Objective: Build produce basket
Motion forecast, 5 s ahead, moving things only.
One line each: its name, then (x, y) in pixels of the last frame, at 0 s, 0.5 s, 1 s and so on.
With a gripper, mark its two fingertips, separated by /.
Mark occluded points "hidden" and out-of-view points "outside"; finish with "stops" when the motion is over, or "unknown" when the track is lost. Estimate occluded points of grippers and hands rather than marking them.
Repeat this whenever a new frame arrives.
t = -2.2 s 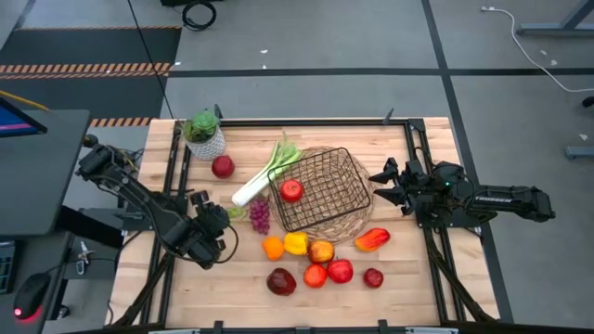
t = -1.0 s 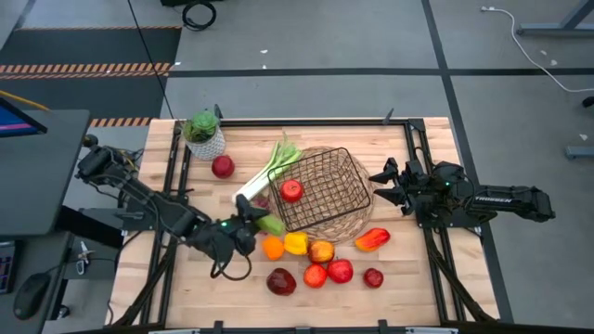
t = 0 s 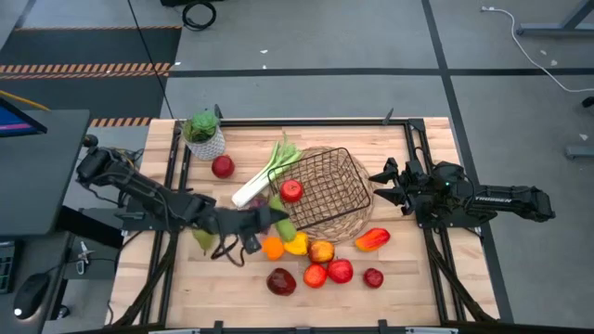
green cucumber: (282, 218) (293, 209) (304, 201) (308, 197) (302, 204) (300, 213) (301, 213) (301, 213) (301, 213) (305, 212) (306, 212)
robot's left gripper: (290, 215)/(285, 217) (303, 193)/(298, 206) (312, 192)/(310, 201) (303, 196)/(305, 205) (300, 198)/(301, 210) (309, 196)/(307, 213) (295, 235)/(288, 247) (277, 238)/(271, 249) (280, 234)/(272, 248) (278, 236)/(267, 251) (274, 237)/(265, 251)

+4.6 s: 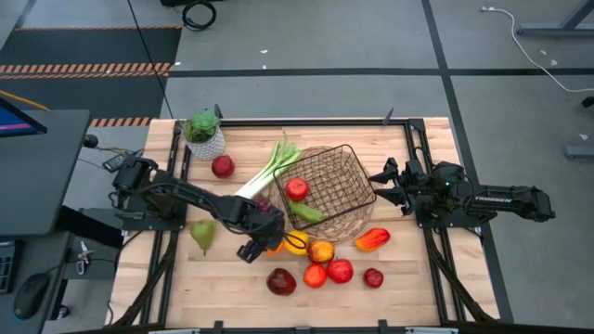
orange: (273, 244) (272, 244) (271, 248) (266, 250) (266, 250) (263, 250) (260, 249) (259, 236) (258, 220) (253, 200) (242, 186)
robot's left gripper: (277, 236)/(266, 251) (274, 237)/(265, 251) (274, 237)/(267, 249) (270, 239)/(265, 251) (272, 234)/(269, 256) (269, 235)/(264, 258) (265, 239)/(261, 261) (263, 234)/(258, 254) (262, 210)/(257, 231) (256, 189)/(256, 212) (244, 172)/(248, 200)

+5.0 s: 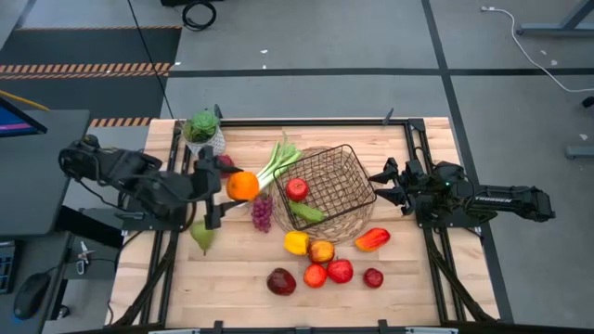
orange: (242, 186) (246, 188) (268, 200) (274, 169) (279, 150) (282, 169) (285, 189) (289, 197) (303, 189) (322, 183) (319, 183)
robot's left gripper: (244, 172)/(248, 200) (247, 173)/(250, 201) (273, 186)/(273, 215) (281, 162)/(272, 193) (284, 134)/(278, 160) (289, 155)/(286, 182) (292, 181)/(283, 201) (298, 198)/(283, 201) (310, 177)/(302, 197) (326, 170)/(321, 191) (325, 166)/(321, 186)

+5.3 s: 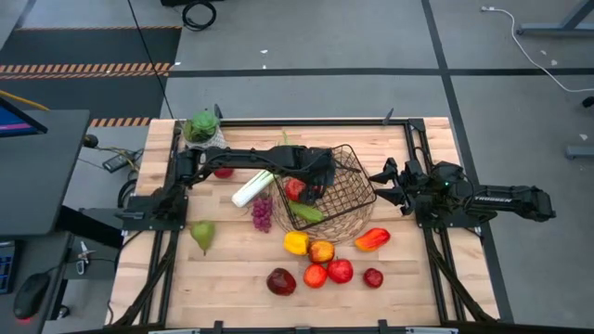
robot's left gripper: (324, 170)/(319, 191) (324, 171)/(318, 194) (328, 187)/(317, 209) (323, 210)/(310, 231) (323, 211)/(313, 234) (335, 186)/(334, 211) (322, 160)/(320, 190) (302, 158)/(297, 190) (276, 160)/(267, 194) (266, 165)/(257, 200) (265, 167)/(258, 201)

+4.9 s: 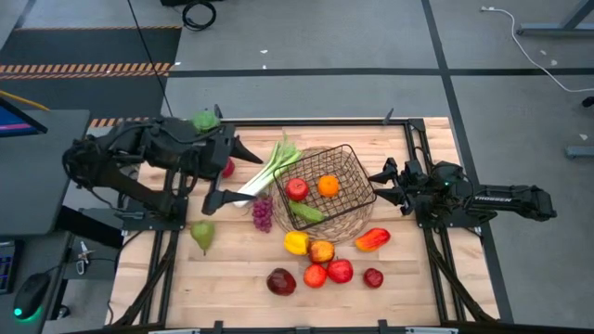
robot's left gripper: (264, 163)/(257, 197) (272, 180)/(266, 211) (267, 197)/(258, 229) (267, 202)/(258, 232) (270, 205)/(262, 234) (269, 204)/(261, 233) (271, 189)/(266, 219) (272, 185)/(267, 215) (272, 184)/(268, 214) (273, 184)/(268, 214) (273, 191)/(268, 218)

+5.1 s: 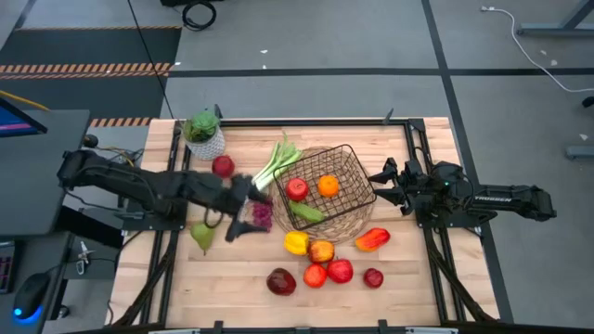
large dark red apple: (281, 282) (281, 282) (281, 282) (281, 282) (281, 282) (280, 280) (277, 277) (274, 253) (271, 216) (269, 190) (276, 189)
robot's left gripper: (274, 204)/(268, 230) (266, 230)/(260, 255) (263, 234)/(259, 258) (283, 263)/(273, 291) (291, 279)/(277, 302) (288, 270)/(274, 291) (285, 267)/(273, 285) (279, 238)/(268, 256) (275, 202)/(269, 223) (269, 182)/(274, 204) (272, 197)/(280, 210)

